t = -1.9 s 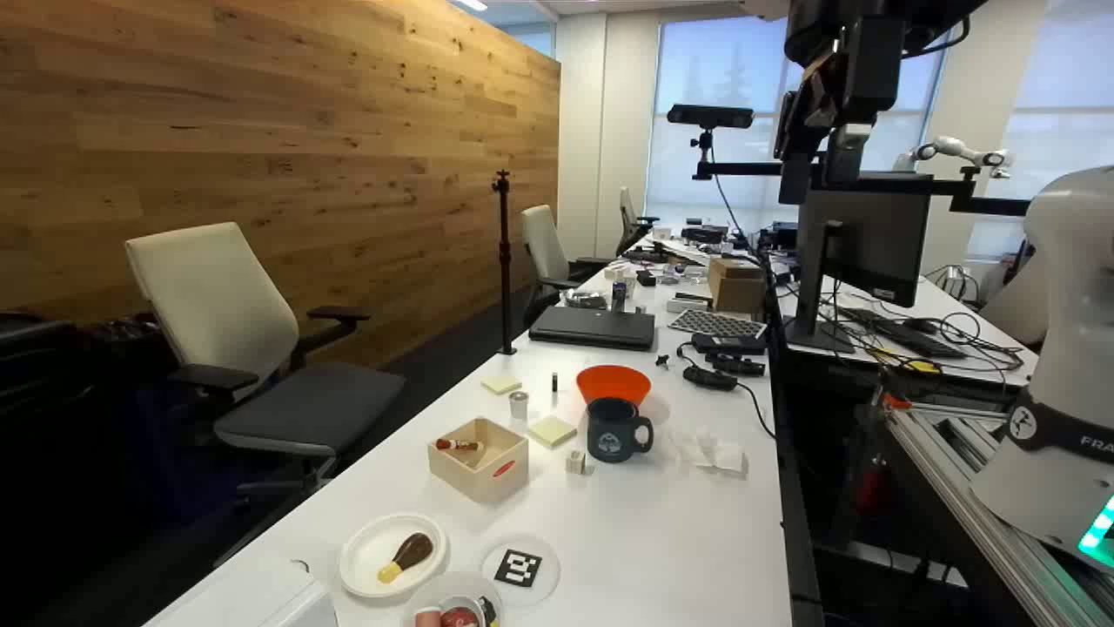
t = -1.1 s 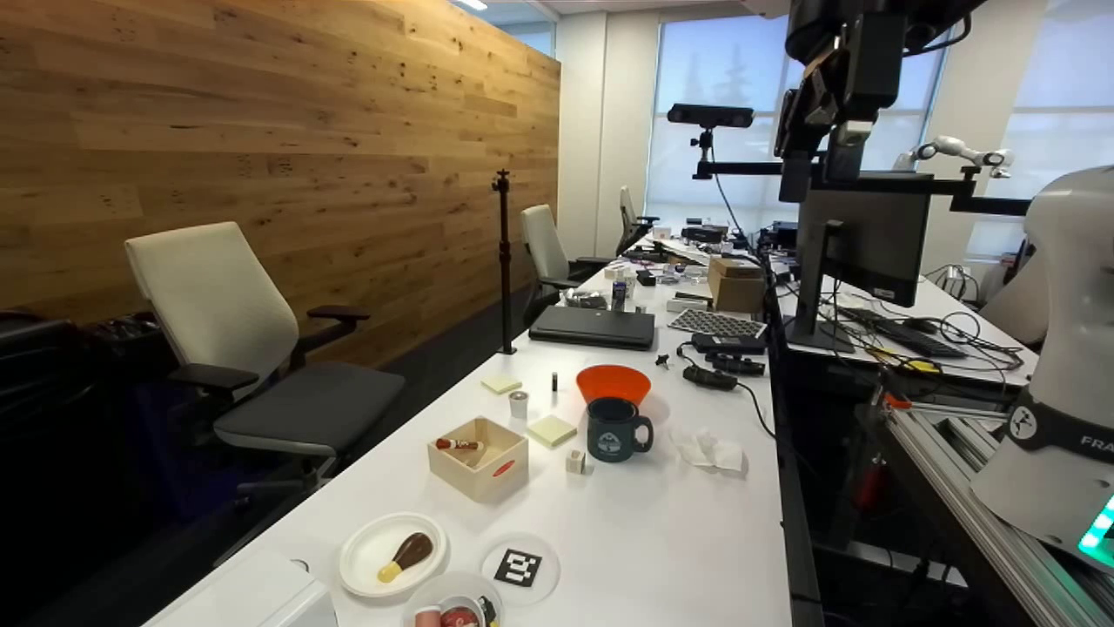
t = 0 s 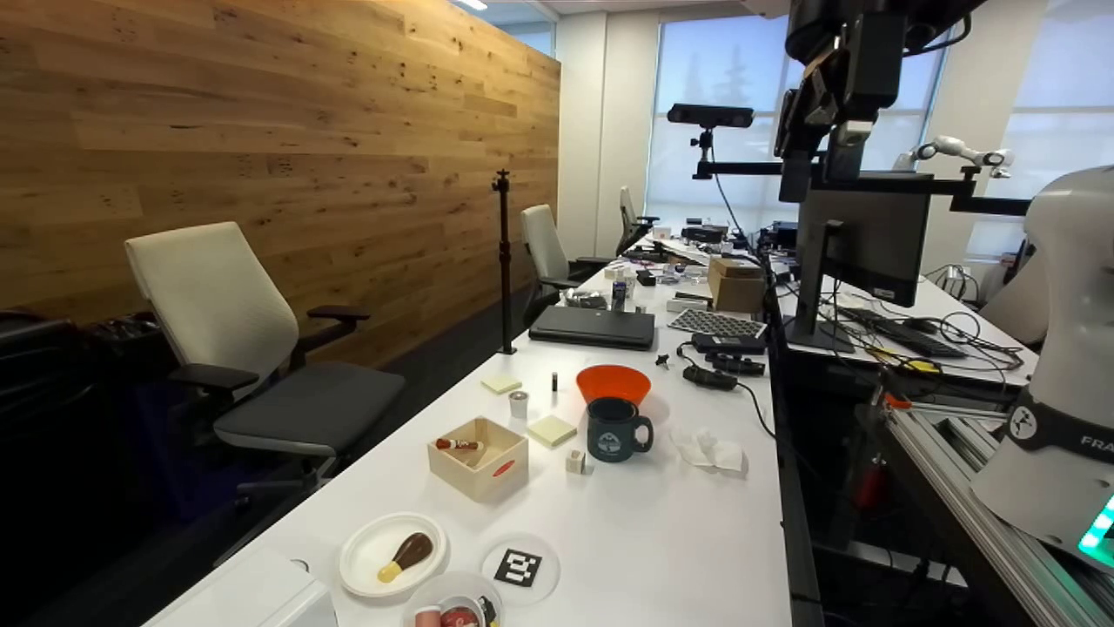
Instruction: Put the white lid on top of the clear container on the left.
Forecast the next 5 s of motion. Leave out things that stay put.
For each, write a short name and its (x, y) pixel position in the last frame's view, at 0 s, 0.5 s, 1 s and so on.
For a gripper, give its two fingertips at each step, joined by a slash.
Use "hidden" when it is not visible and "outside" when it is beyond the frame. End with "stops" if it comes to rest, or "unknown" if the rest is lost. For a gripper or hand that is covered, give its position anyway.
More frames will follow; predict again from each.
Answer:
gripper: (789, 202)/(830, 186) (789, 205)/(832, 191) (739, 212)/(775, 203) (657, 262)/(674, 274) (599, 325)/(609, 353) (555, 366)/(556, 399) (541, 426)/(535, 465) (558, 464)/(548, 505) (557, 473)/(544, 513) (556, 474)/(543, 515) (537, 461)/(518, 498)

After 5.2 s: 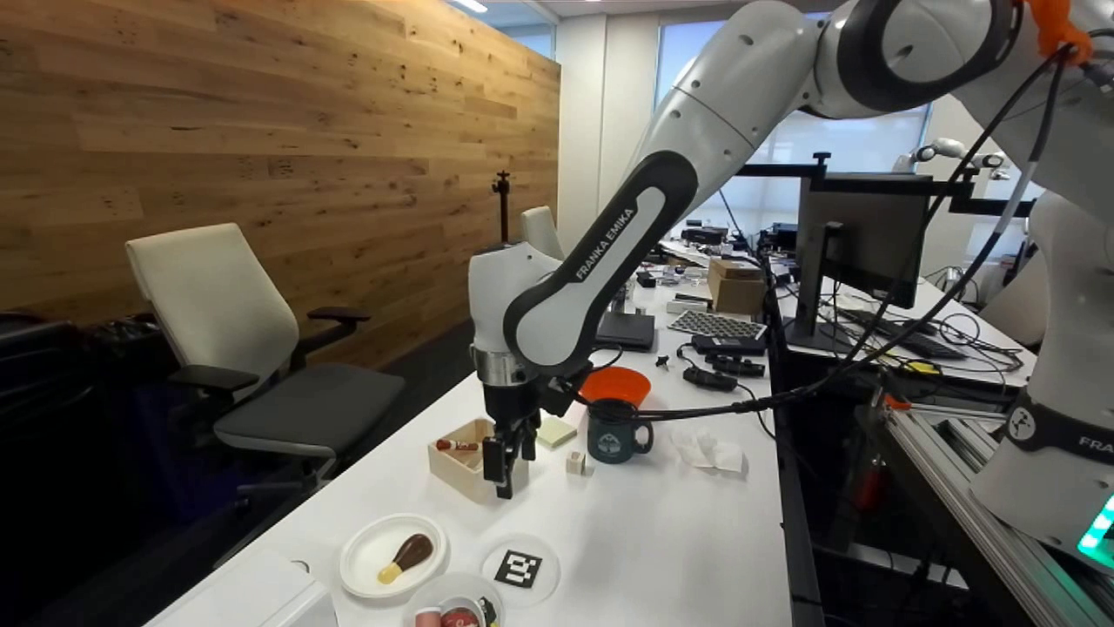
white translucent lid with black marker: (519, 570) (519, 570) (519, 570) (519, 570) (519, 570) (519, 570) (519, 570) (519, 570) (519, 570) (511, 579) (502, 592)
gripper: (528, 460)/(506, 495) (528, 479)/(503, 512) (552, 495)/(527, 529) (547, 492)/(521, 525) (544, 511)/(518, 547) (555, 516)/(531, 552) (528, 505)/(501, 539) (538, 519)/(511, 555) (539, 519)/(513, 555) (528, 539)/(499, 578) (519, 545)/(494, 577)

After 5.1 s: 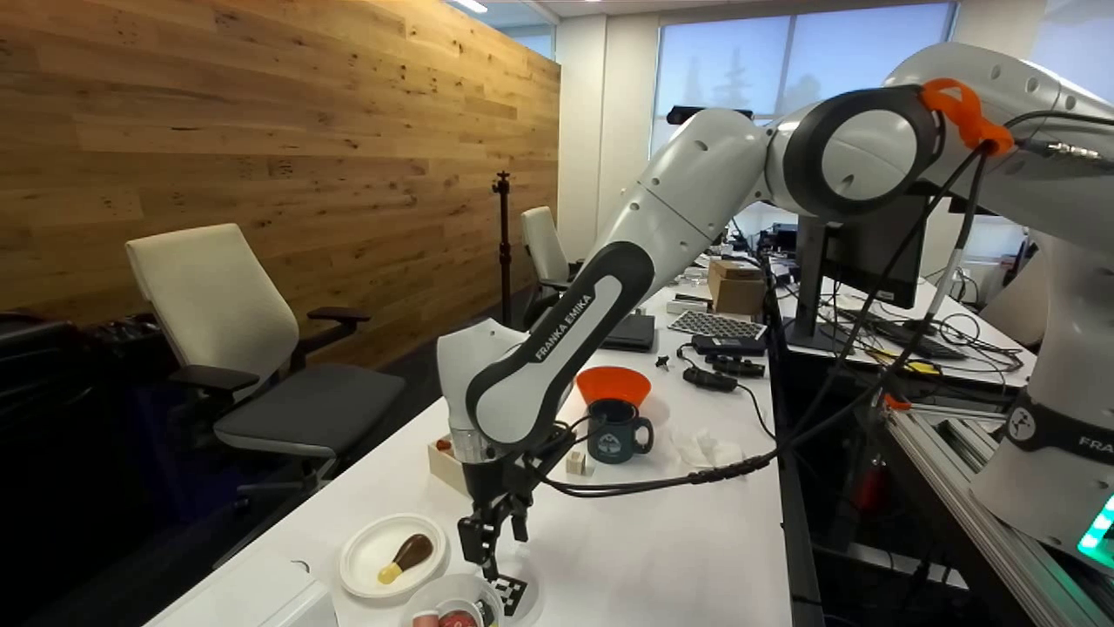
white translucent lid with black marker: (501, 594) (501, 594) (510, 582) (498, 573) (494, 550) (481, 505) (488, 523) (505, 552) (504, 573) (488, 583) (475, 599)
gripper: (521, 541)/(494, 575) (529, 532)/(499, 571) (525, 544)/(509, 564) (523, 554)/(520, 558) (519, 545)/(519, 545) (505, 497)/(505, 497) (509, 514)/(509, 514) (527, 539)/(527, 539) (526, 553)/(526, 553) (507, 562)/(507, 562) (492, 577)/(492, 577)

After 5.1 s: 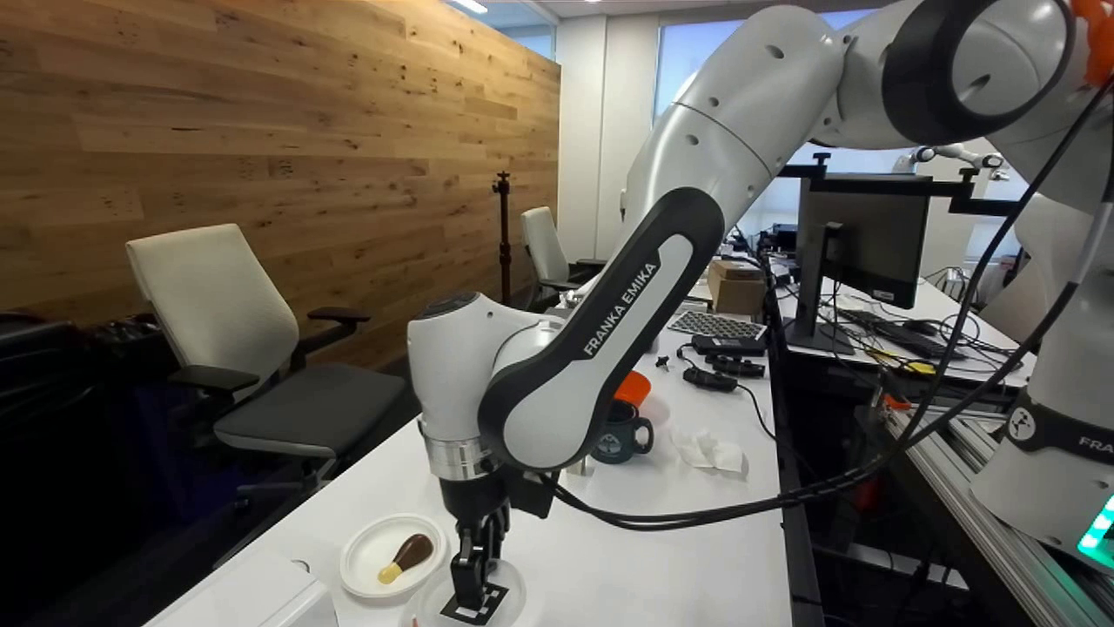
white translucent lid with black marker: (473, 601) (470, 611) (463, 616) (455, 620) stops
gripper: (491, 579)/(491, 579) (485, 585)/(485, 585) (480, 575)/(477, 588) (479, 552)/(467, 599) (472, 533)/(454, 594) (456, 517)/(435, 576) (458, 534)/(438, 601) (473, 520)/(454, 580) (480, 481)/(458, 528) (473, 475)/(451, 520) (459, 475)/(439, 519)

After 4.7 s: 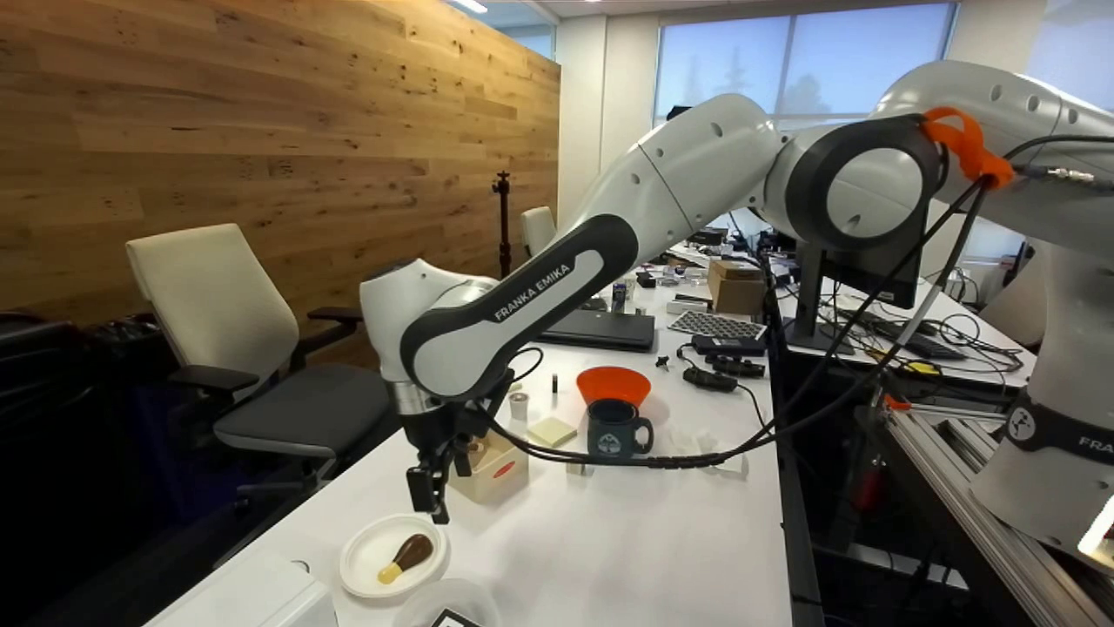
gripper: (465, 475)/(444, 519) (457, 478)/(437, 523) (449, 498)/(432, 547) (442, 534)/(424, 595) (447, 510)/(430, 568) (451, 496)/(431, 552) (491, 517)/(480, 578) (511, 538)/(505, 602) (511, 542)/(509, 608) (503, 537)/(502, 602) (494, 549)/(493, 616)

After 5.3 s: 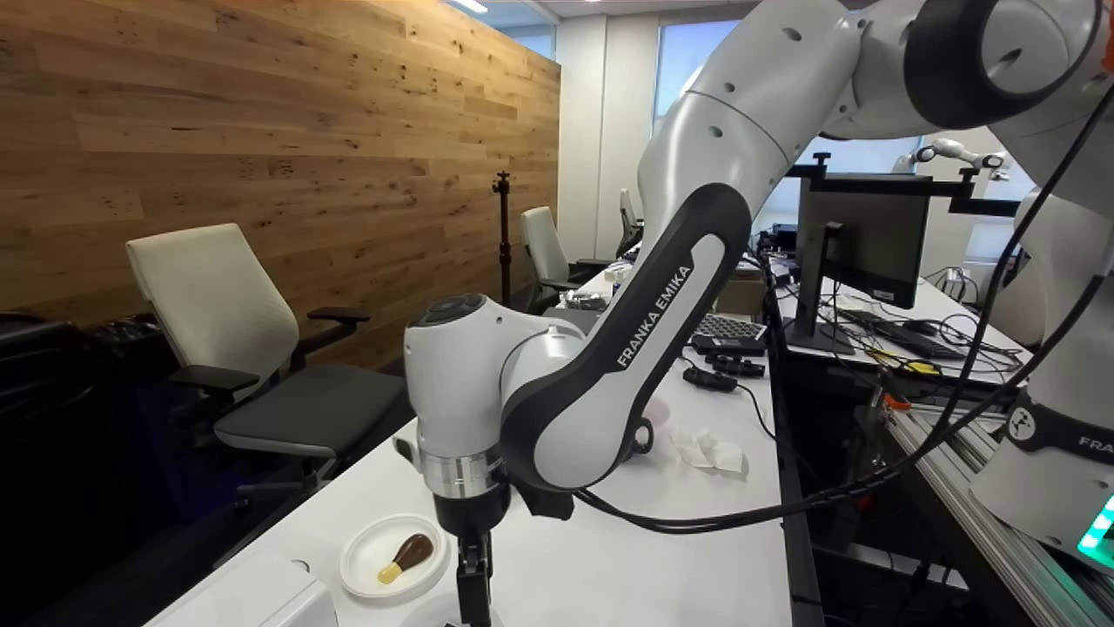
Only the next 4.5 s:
gripper: (483, 554)/(481, 621) (464, 560)/(459, 616) (456, 569)/(452, 617) (452, 565)/(447, 621) (447, 585)/(445, 605) (442, 589)/(442, 597) (447, 575)/(444, 606) (449, 551)/(443, 614) (448, 543)/(441, 607) (438, 528)/(433, 594)

